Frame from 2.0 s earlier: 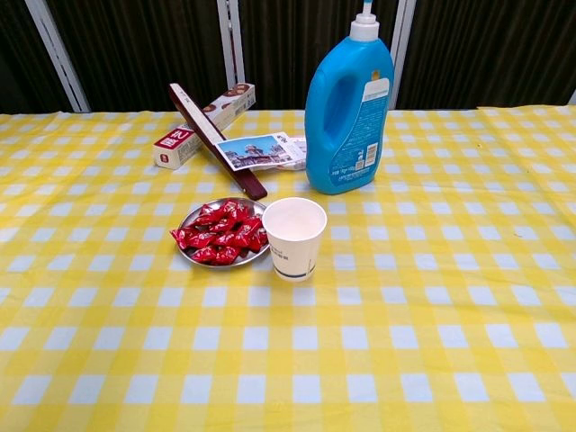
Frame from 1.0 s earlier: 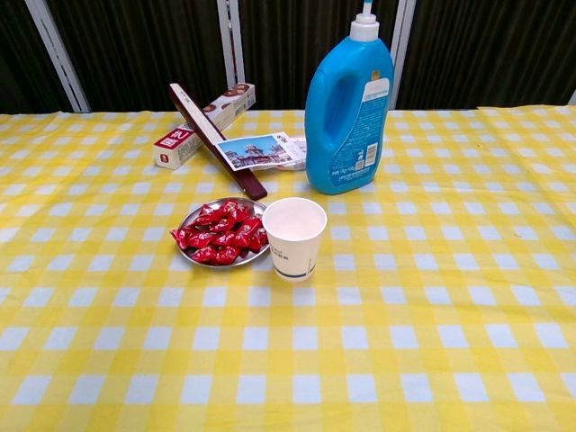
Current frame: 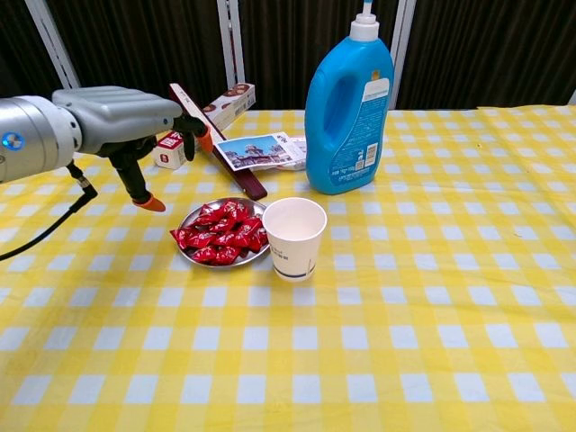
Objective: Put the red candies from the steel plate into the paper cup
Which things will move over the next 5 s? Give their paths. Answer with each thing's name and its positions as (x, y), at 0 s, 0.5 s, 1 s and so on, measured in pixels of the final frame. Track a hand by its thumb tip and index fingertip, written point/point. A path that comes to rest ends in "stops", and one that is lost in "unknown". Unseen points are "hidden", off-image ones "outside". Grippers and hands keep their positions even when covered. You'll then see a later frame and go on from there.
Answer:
red wrapped candy: (208, 217) (208, 217) (207, 217) (199, 218) (176, 224) (147, 232) stops
red wrapped candy: (222, 223) (222, 223) (222, 224) (222, 225) (222, 225) (220, 209) (219, 179) (250, 145) (284, 172) hidden hidden
red wrapped candy: (249, 226) (249, 226) (249, 226) (248, 226) (244, 227) (233, 220) (232, 204) (262, 175) hidden (284, 243) hidden
red wrapped candy: (222, 212) (222, 212) (222, 212) (219, 215) (213, 220) (210, 219) (204, 222) stops
five-fingered robot hand: (165, 209)/(211, 151) (185, 233)/(227, 186) (200, 242)/(239, 198) (207, 244)/(237, 212) (216, 240)/(230, 219) (217, 222)/(224, 203) (215, 190)/(224, 176) (247, 158)/(255, 141) (280, 189)/(291, 171) (283, 205)/(298, 181) (254, 202)/(279, 164)

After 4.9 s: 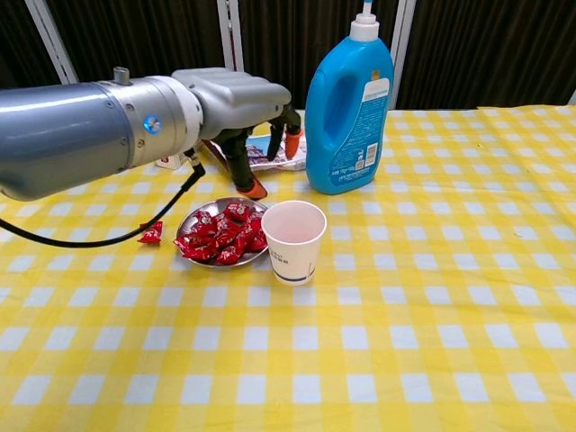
red wrapped candy: (226, 236) (226, 236) (226, 232) (228, 236) (224, 227) (216, 191) (273, 196) (309, 199) (311, 221) (308, 241) (308, 241)
red wrapped candy: (201, 253) (201, 253) (207, 251) (217, 240) (215, 216) (209, 176) (264, 176) (299, 175) (302, 198) (292, 239) (292, 239)
red wrapped candy: (237, 212) (237, 212) (238, 213) (235, 219) (232, 222) stops
five-fingered robot hand: (265, 194)/(289, 158) (207, 234)/(241, 188) (197, 252)/(232, 206) (207, 252)/(231, 217) (208, 236)/(222, 212) (202, 198)/(216, 177) (258, 202)/(272, 178) (292, 200)/(307, 175) (295, 223)/(311, 198) (284, 224)/(299, 201) (247, 203)/(279, 155)

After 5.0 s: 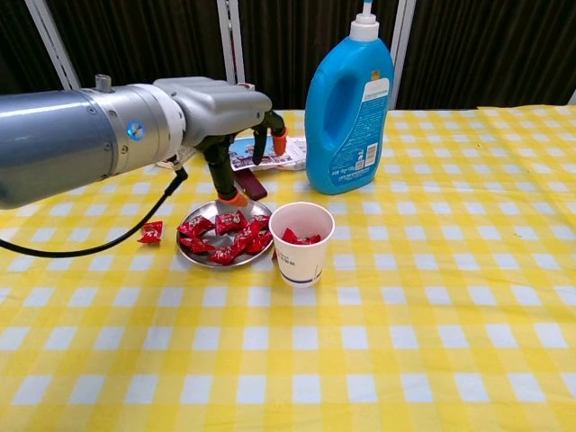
red wrapped candy: (243, 239) (243, 239) (243, 239) (233, 237) (228, 209) (273, 192) (310, 227) (321, 277) (322, 287) stops
red wrapped candy: (257, 224) (257, 224) (257, 225) (228, 231) (221, 202) (267, 183) (301, 216) (304, 228) stops
red wrapped candy: (230, 222) (230, 222) (230, 222) (219, 224) (218, 222) (219, 221) stops
five-fingered robot hand: (247, 203)/(279, 155) (220, 230)/(252, 184) (232, 248)/(255, 213) (229, 248)/(239, 229) (226, 218)/(233, 203) (271, 201)/(280, 187) (301, 225)/(313, 203) (295, 213)/(314, 186) (244, 216)/(266, 185) (200, 228)/(222, 196) (189, 242)/(208, 214)

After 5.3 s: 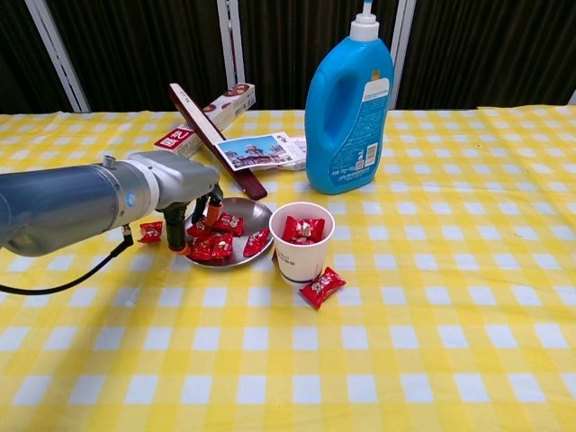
red wrapped candy: (200, 229) (212, 236) (220, 205) (271, 189) (300, 214) (298, 230) (296, 229) (296, 229) (296, 229) hidden hidden
red wrapped candy: (202, 248) (217, 252) stops
red wrapped candy: (221, 246) (239, 248) stops
five-fingered robot hand: (190, 251)/(210, 225) (209, 237)/(215, 229) (217, 204)/(222, 198) (269, 189)/(274, 182) (305, 214)/(315, 198) (297, 221)/(319, 190) (283, 228)/(329, 185) (285, 262)/(353, 222) (292, 283)/(356, 251) (297, 288)/(355, 264) (302, 276)/(368, 249)

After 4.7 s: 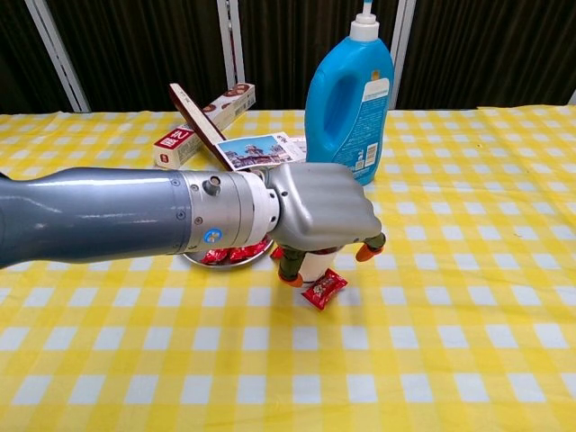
white paper cup: (311, 246) (304, 244) (301, 242) (298, 239) (301, 222) (305, 195) (294, 177) (286, 179) (287, 185) (295, 190) (295, 190)
red wrapped candy: hidden (309, 231) (308, 228) (305, 227) (307, 207) (309, 180) (297, 162) (289, 165) (290, 173) (301, 177) (301, 177)
red wrapped candy: hidden hidden (298, 224) (296, 222) (299, 203) (301, 177) (289, 160) (281, 164) (282, 171) (292, 175) (292, 175)
five-fingered robot hand: (301, 283)/(358, 260) (302, 272)/(374, 241) (291, 249)/(364, 205) (278, 244)/(329, 215) (283, 225)/(328, 197) (288, 199)/(329, 169) (277, 181)/(316, 151) (270, 184)/(307, 156) (272, 192)/(307, 162) (274, 186)/(331, 135) (283, 191)/(339, 138)

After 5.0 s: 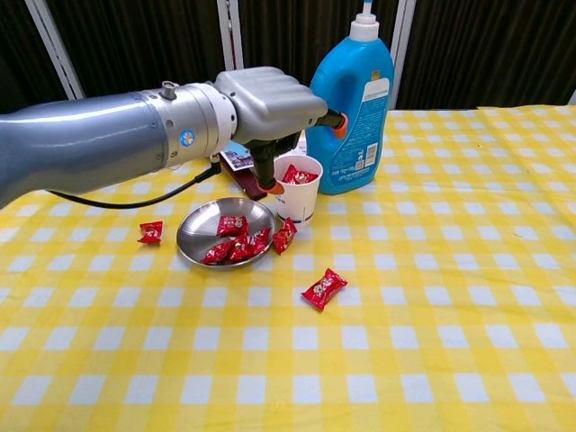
red wrapped candy: (284, 236) (284, 236) (284, 236) (291, 240) (299, 249) (303, 253) stops
red wrapped candy: (324, 289) (324, 289) (324, 289) (324, 289) (324, 289) (324, 289) (324, 289) (325, 289) (327, 283) (329, 238) (317, 163)
five-fingered robot hand: (283, 191)/(339, 138) (236, 223)/(274, 203) (242, 241)/(275, 223) (254, 247)/(285, 228) (265, 255)/(294, 238) (282, 272)/(322, 230) (305, 280)/(339, 244) (316, 294)/(348, 261) (319, 285)/(339, 266) (321, 236)/(331, 227) (309, 162)/(319, 152)

